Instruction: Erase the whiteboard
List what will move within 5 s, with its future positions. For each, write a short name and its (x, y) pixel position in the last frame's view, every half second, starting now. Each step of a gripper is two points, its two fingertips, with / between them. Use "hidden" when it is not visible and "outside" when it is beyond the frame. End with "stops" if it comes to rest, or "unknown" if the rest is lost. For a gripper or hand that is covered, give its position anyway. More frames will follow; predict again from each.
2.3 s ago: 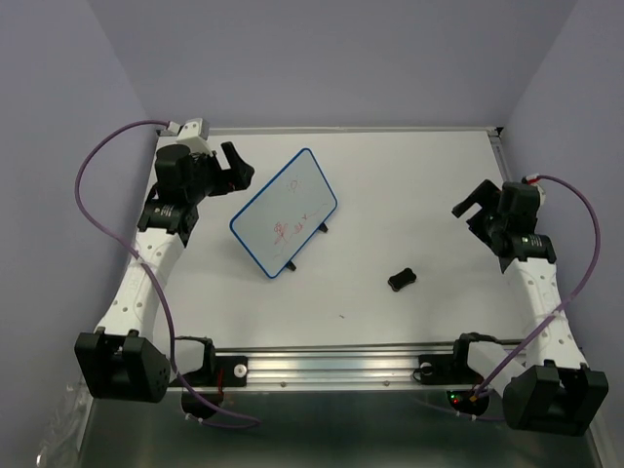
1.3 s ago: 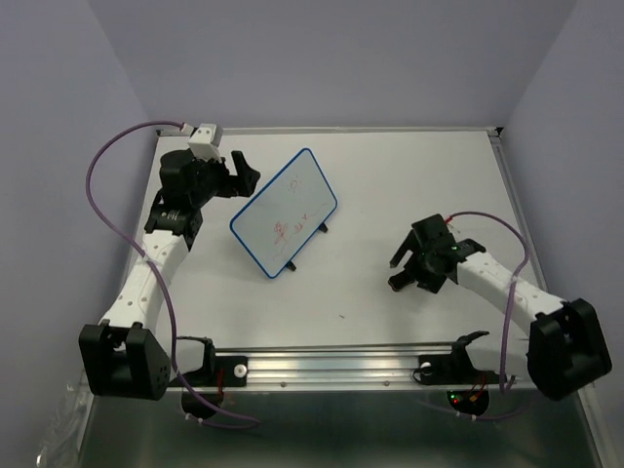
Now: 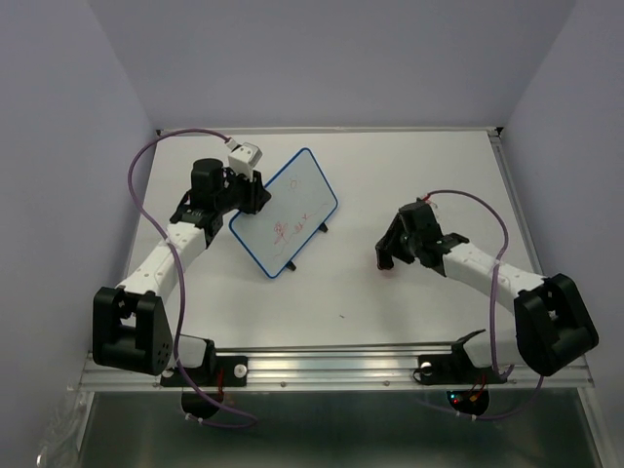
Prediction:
black and red eraser: (385, 257) (334, 211) (299, 188) (294, 188) (304, 199) (318, 222) (304, 184) (290, 179) (304, 201) (316, 217) (313, 199)
robot's left gripper: (263, 192)/(269, 194) (267, 192)/(271, 194) (266, 191)/(271, 194) (266, 191)/(270, 193) (266, 191)/(270, 193) (249, 187)/(276, 199) (223, 160)/(255, 159) (192, 195)/(223, 179) (205, 215)/(234, 201) (228, 233)/(255, 222) (233, 228)/(255, 219)
robot's right gripper: (377, 244)/(389, 249) (317, 194)/(327, 195) (291, 176)/(301, 177) (286, 178)/(296, 179) (298, 185)/(307, 188) (315, 213)/(324, 217) (304, 176)/(313, 180) (286, 168)/(294, 172) (301, 188)/(309, 193) (316, 212)/(324, 217) (312, 185)/(321, 190)

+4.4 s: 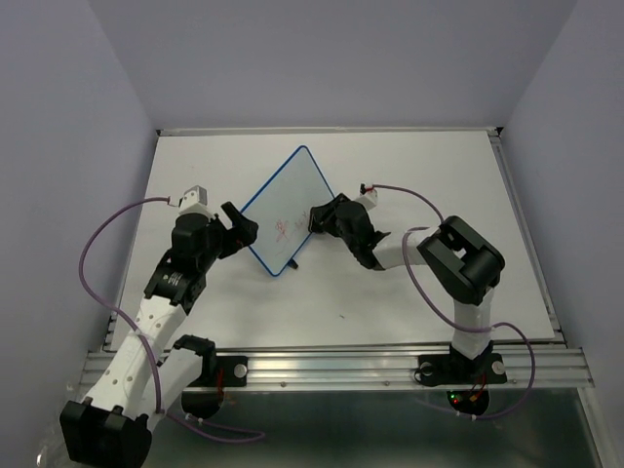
black and red eraser: (316, 220) (318, 205) (293, 178) (312, 206) (323, 219) (323, 213) (307, 191) (298, 183) (307, 196) (325, 225) (320, 209)
robot's left gripper: (228, 235)/(255, 224) (233, 228)/(255, 219) (231, 228)/(252, 218) (227, 229)/(248, 219) (229, 232)/(251, 222) (239, 223)/(258, 219) (247, 229)/(265, 229) (254, 230)/(261, 230) (245, 234)/(265, 232) (231, 235)/(253, 229) (233, 236)/(256, 229)
robot's right gripper: (315, 210)/(323, 216) (316, 192)/(324, 197) (290, 167)/(299, 172) (309, 197)/(317, 202) (322, 214)/(329, 219) (323, 200)/(331, 205) (306, 178)/(314, 181) (295, 167)/(304, 171) (297, 174)/(305, 178) (325, 217)/(333, 221) (317, 196)/(326, 200)

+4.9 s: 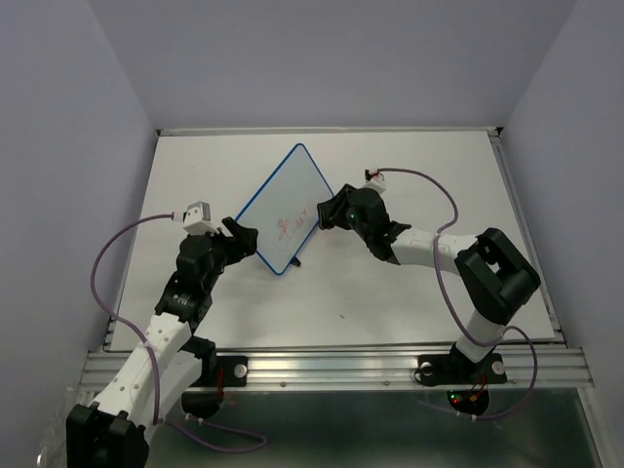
black and red eraser: (325, 216) (304, 181) (298, 173) (313, 198) (326, 218) (318, 191) (314, 196) (313, 204) (313, 212) (307, 215) (302, 225)
robot's left gripper: (232, 236)/(255, 229) (226, 225)/(251, 215) (221, 214)/(248, 201) (219, 218)/(247, 204) (219, 220)/(247, 207) (220, 220)/(248, 207) (222, 220)/(250, 208) (222, 220)/(250, 208) (223, 220)/(251, 206) (228, 220)/(254, 207) (234, 216)/(254, 207)
robot's right gripper: (322, 205)/(330, 208) (299, 160)/(307, 164) (295, 158)/(303, 162) (316, 194)/(323, 199) (325, 208)/(333, 213) (319, 174)/(327, 179) (316, 186)/(322, 192) (322, 196)/(327, 202) (312, 201)/(318, 205) (300, 208)/(307, 207) (296, 217)/(303, 215)

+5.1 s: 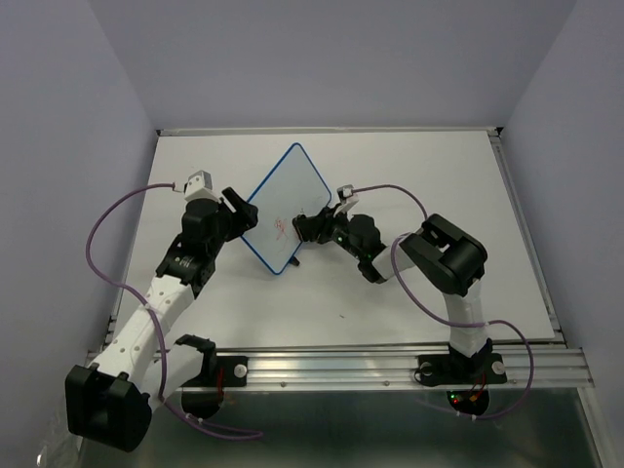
blue-framed whiteboard: (284, 209) (284, 209) (284, 209) (282, 208) (277, 208) (276, 207) (276, 205) stops
black and red eraser: (301, 227) (298, 250) (307, 223) (296, 217) (279, 240) (276, 246) (278, 226) (273, 229) (273, 229) (279, 212) (276, 217)
robot's left gripper: (235, 217)/(255, 207) (238, 219)/(254, 211) (238, 219)/(253, 212) (239, 220)/(252, 214) (238, 223)/(251, 217) stops
robot's right gripper: (295, 223)/(302, 221) (293, 243)/(299, 239) (304, 213)/(311, 211) (293, 209)/(299, 206) (272, 237)/(278, 231) (268, 243)/(274, 237) (275, 217)/(282, 213) (267, 222)/(272, 217) (268, 227)/(273, 222) (276, 203)/(282, 200) (273, 213)/(277, 211)

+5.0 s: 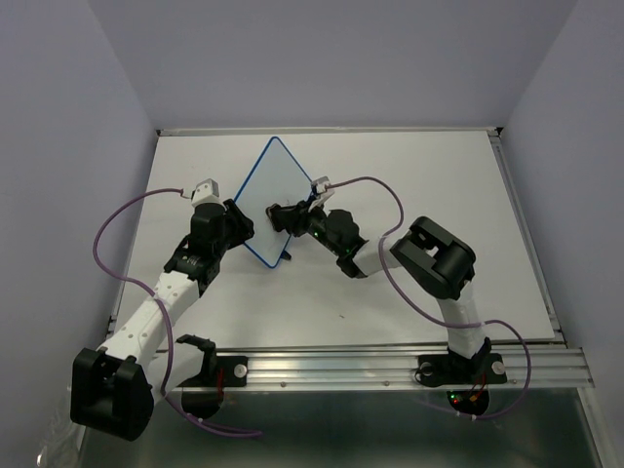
black and red eraser: (276, 217) (270, 239) (294, 214) (289, 205) (287, 207) (282, 222) (275, 240) (265, 249) (254, 286) (284, 259) (297, 199)
robot's right gripper: (273, 213)/(277, 211) (268, 235)/(271, 232) (294, 211)/(294, 211) (291, 196)/(291, 196) (291, 201)/(291, 201) (284, 215)/(284, 215) (275, 236)/(275, 236) (265, 244)/(265, 244) (255, 268)/(255, 268) (285, 253)/(285, 253) (303, 192)/(303, 192)

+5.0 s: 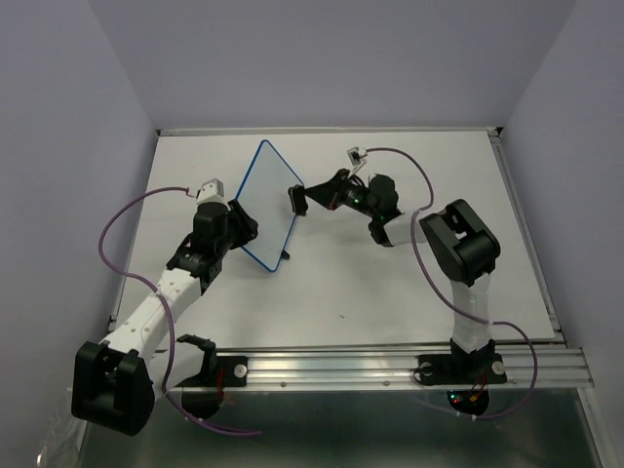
black and red eraser: (297, 199) (304, 186) (307, 187) (308, 190) (318, 200) (316, 203) (314, 206) hidden hidden hidden hidden
robot's right gripper: (303, 192)/(303, 192) (309, 179)/(309, 179) (310, 181)/(310, 181) (310, 188)/(310, 188) (307, 184)/(320, 185) (302, 193)/(321, 196) (308, 197)/(328, 201) (310, 197)/(334, 203) (315, 200)/(336, 207) (321, 204)/(338, 208) (319, 204)/(329, 206)

